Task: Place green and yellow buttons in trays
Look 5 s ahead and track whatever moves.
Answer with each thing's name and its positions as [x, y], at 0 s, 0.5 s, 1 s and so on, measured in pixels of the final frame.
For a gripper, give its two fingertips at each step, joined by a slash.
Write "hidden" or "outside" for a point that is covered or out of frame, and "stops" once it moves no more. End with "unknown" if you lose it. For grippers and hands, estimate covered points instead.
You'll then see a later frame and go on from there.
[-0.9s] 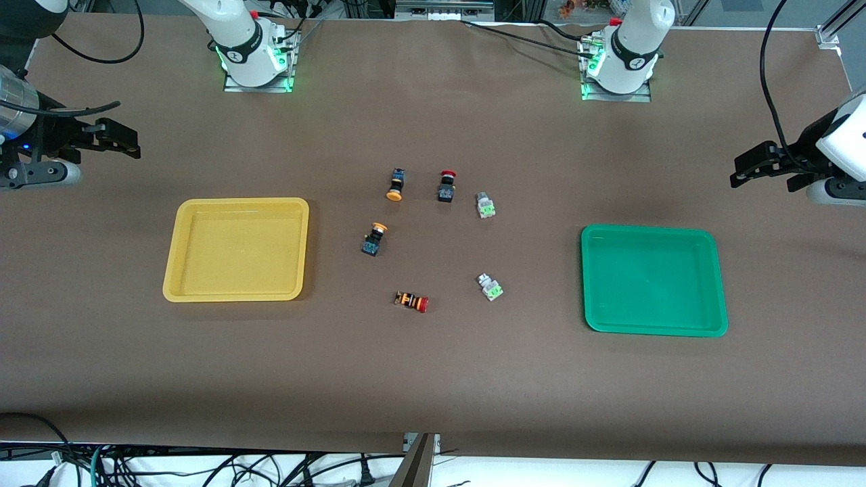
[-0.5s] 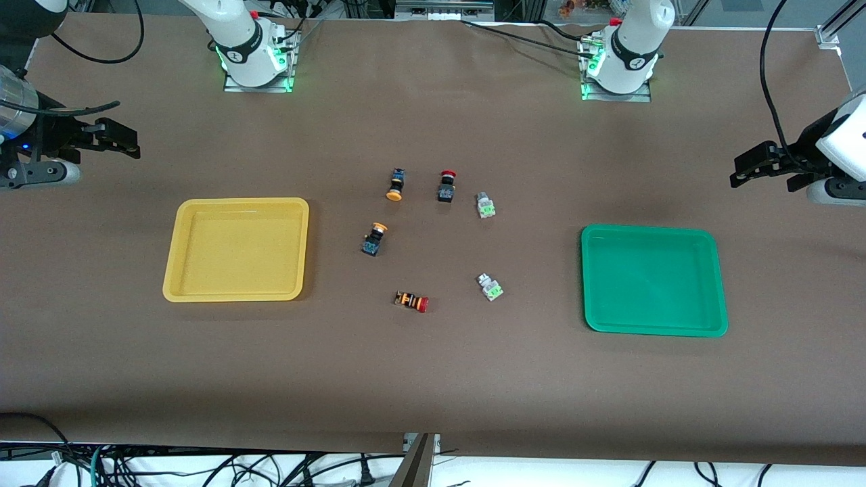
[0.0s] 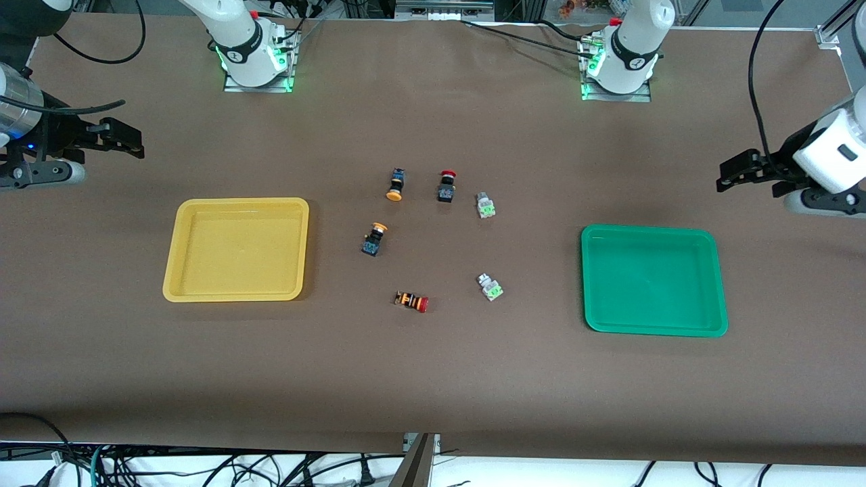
yellow button with black body: [374, 239] [374, 239] [374, 239] [374, 239] [374, 239] [374, 239] [343, 241] [312, 242] [268, 243] [221, 245] [221, 245]
robot's left gripper: [718, 187]/[769, 192] [673, 195]/[722, 201] [564, 194]/[606, 195] [489, 200]/[523, 195] [471, 207]/[503, 200] [478, 209]/[494, 206] [501, 214]/[517, 212] [593, 247]/[610, 249] [624, 274]/[639, 279] [583, 280]/[619, 295] [513, 274]/[552, 275]
robot's right gripper: [86, 159]/[140, 154] [88, 160]/[142, 155] [137, 183]/[186, 176] [232, 221]/[275, 216] [300, 237]/[338, 240] [349, 235]/[383, 243] [364, 238]/[386, 245] [336, 240]/[352, 243] [230, 248]/[247, 247] [211, 245]/[228, 244] [226, 244]/[261, 241]

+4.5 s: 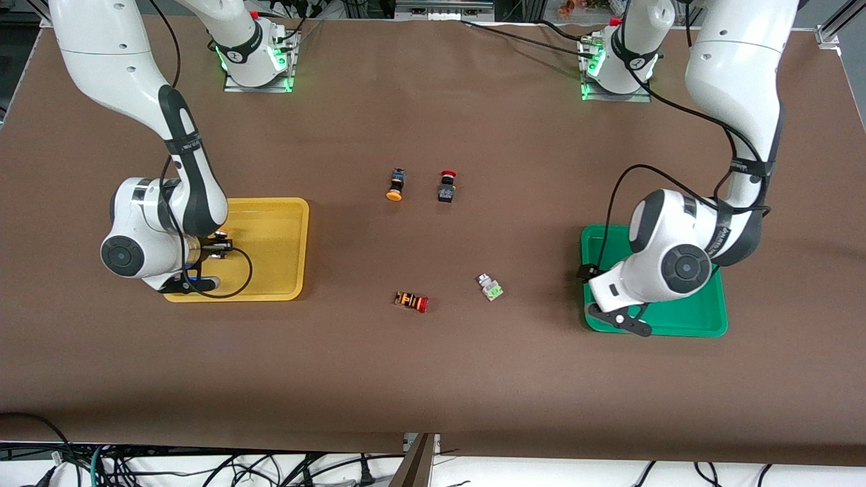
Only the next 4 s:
yellow button with black body: [395, 185] [395, 185] [395, 185] [394, 186] [391, 192] [388, 197] [328, 217] [267, 238] [269, 239]
robot's left gripper: [587, 279]/[623, 294] [519, 274]/[558, 276] [480, 297]/[514, 290] [469, 290]/[501, 277] [482, 291]/[502, 278] [499, 292]/[512, 284] [578, 291]/[595, 288] [654, 288]/[670, 292] [649, 289]/[678, 299]
robot's right gripper: [212, 245]/[227, 244] [219, 246]/[254, 242] [305, 222]/[340, 224] [366, 190]/[399, 197] [384, 181]/[409, 188] [388, 190]/[399, 193] [292, 232]/[304, 233] [261, 240]/[273, 240] [239, 249]/[274, 248]

